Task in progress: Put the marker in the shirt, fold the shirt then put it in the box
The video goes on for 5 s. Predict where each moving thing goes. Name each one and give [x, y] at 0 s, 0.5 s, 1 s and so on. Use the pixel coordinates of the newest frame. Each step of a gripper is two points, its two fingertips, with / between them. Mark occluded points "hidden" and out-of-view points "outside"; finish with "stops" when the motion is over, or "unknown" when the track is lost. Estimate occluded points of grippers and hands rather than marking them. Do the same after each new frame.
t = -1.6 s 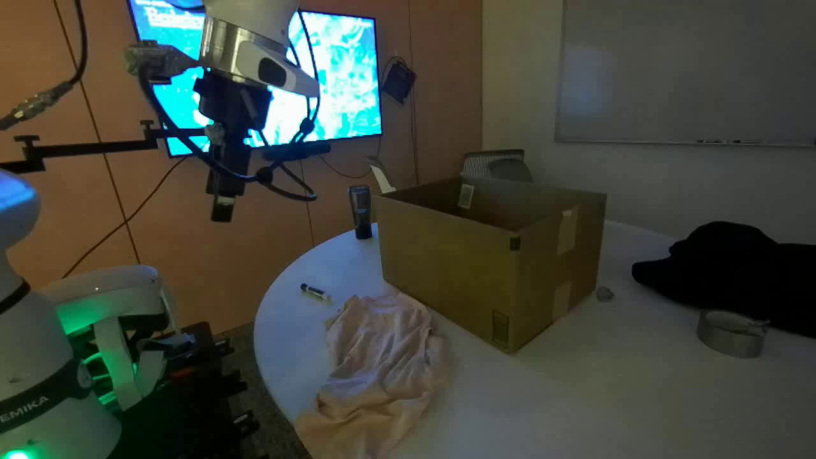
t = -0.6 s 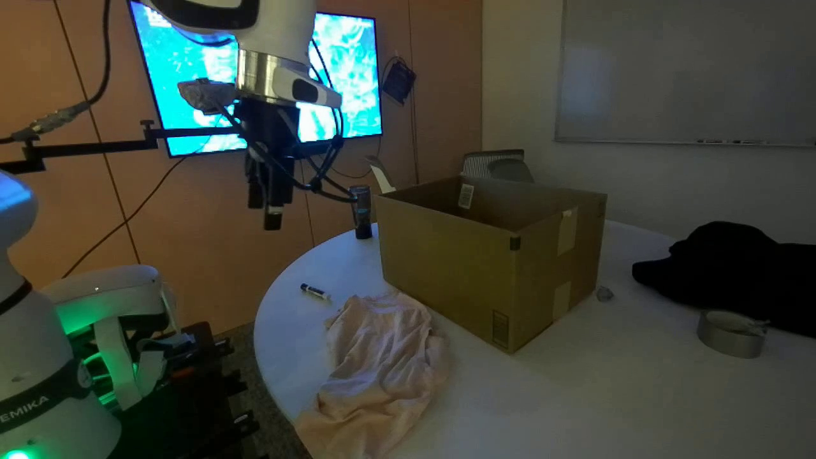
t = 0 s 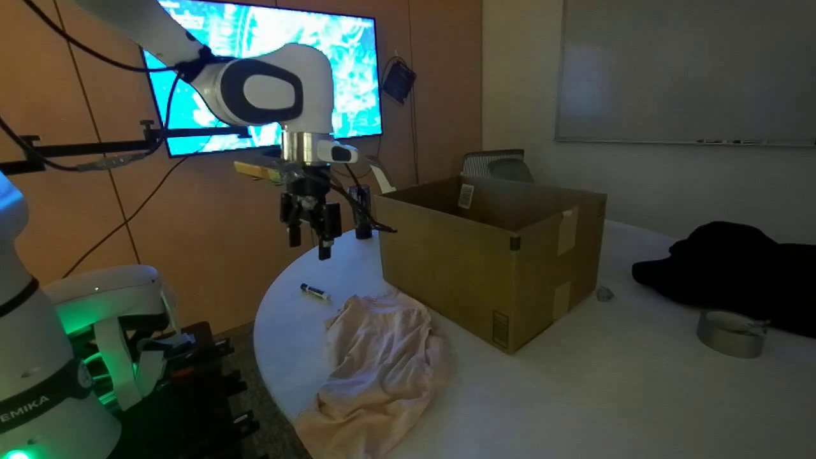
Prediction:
gripper: [325, 259]/[297, 248] [332, 270]/[298, 265] [329, 272]/[294, 272] [319, 269]/[284, 275] [306, 269]/[273, 276] [308, 273]/[276, 280] [310, 278]/[280, 284] [318, 282]/[287, 289] [325, 288]/[295, 297] [326, 290]/[302, 298] [324, 289]/[317, 292]

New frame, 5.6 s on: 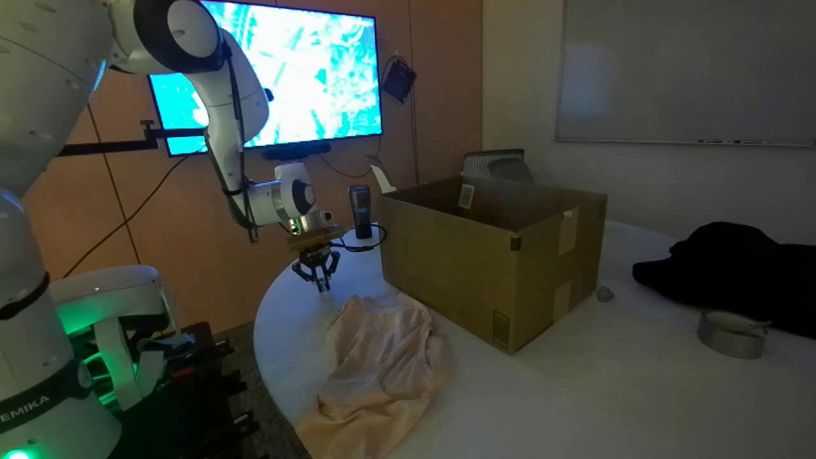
black and white marker: [323, 288] [336, 291] [358, 311] [377, 331] [382, 337] stops
gripper: [327, 288]/[321, 291] [342, 291]/[335, 292] [366, 312]/[359, 312] [386, 334]/[380, 332] [388, 342]/[383, 337] [388, 334]/[377, 318] [365, 312]/[350, 297] [351, 320]/[336, 306] [357, 326]/[344, 313] [359, 326]/[353, 320] [357, 324]/[357, 323]

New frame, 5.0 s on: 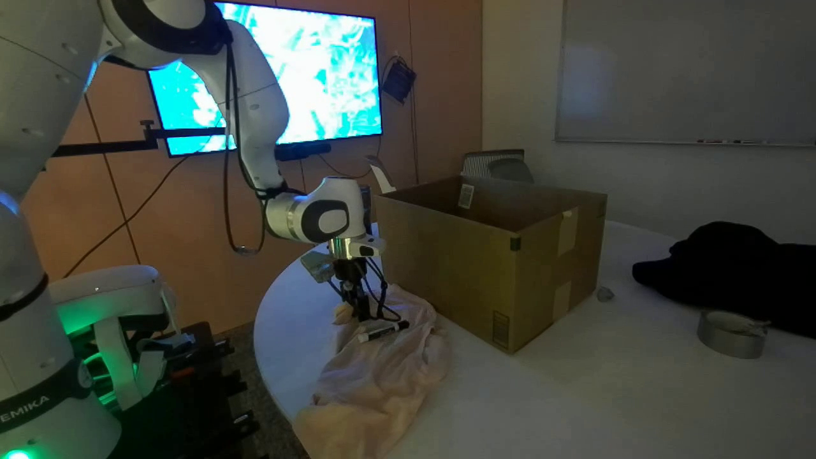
gripper: [357, 324]/[357, 323] [367, 310]/[367, 310] [379, 323]/[379, 323] [377, 346]/[377, 341] [386, 359]/[387, 341] [403, 380]/[408, 350] [420, 406]/[420, 370] [414, 442]/[406, 400] [413, 446]/[403, 408] [405, 429]/[401, 416] [394, 407]/[392, 402]

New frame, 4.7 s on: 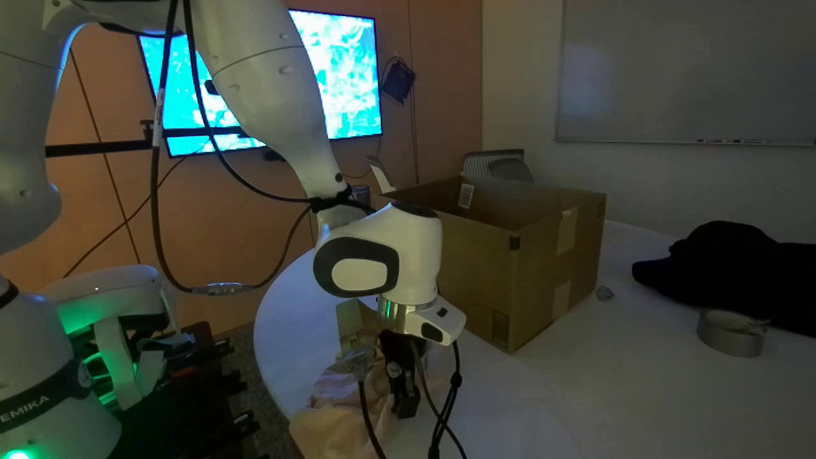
light pink shirt: [372, 384] [372, 382] [376, 377] [378, 368] [380, 358] stops
gripper: [398, 416]/[396, 411] [394, 398]/[392, 393] [401, 362]/[399, 359] [383, 318]/[380, 315] [347, 318]/[344, 316] [344, 333]/[331, 323] [347, 325]/[327, 310] [354, 327]/[334, 311] [366, 343]/[346, 325] [382, 367]/[361, 346] [382, 371]/[366, 353]

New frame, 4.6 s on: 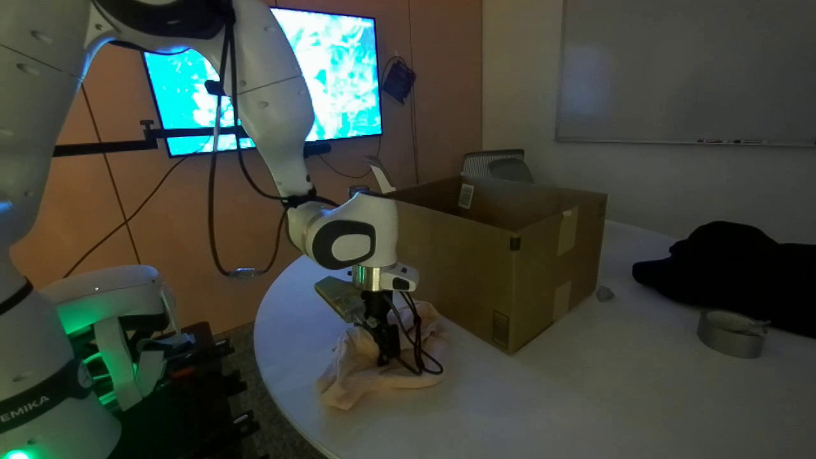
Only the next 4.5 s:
light pink shirt: [381, 356] [381, 356] [380, 357] [371, 349] [367, 302] [368, 237] [384, 212] [401, 187] [423, 184] [455, 213]
gripper: [383, 369]/[362, 348] [381, 371]/[367, 356] [374, 370]/[370, 365] [364, 352]/[364, 352] [359, 298]/[359, 298] [363, 234]/[363, 234] [391, 188]/[391, 188] [409, 169]/[409, 169] [425, 182]/[425, 182] [450, 218]/[450, 218]

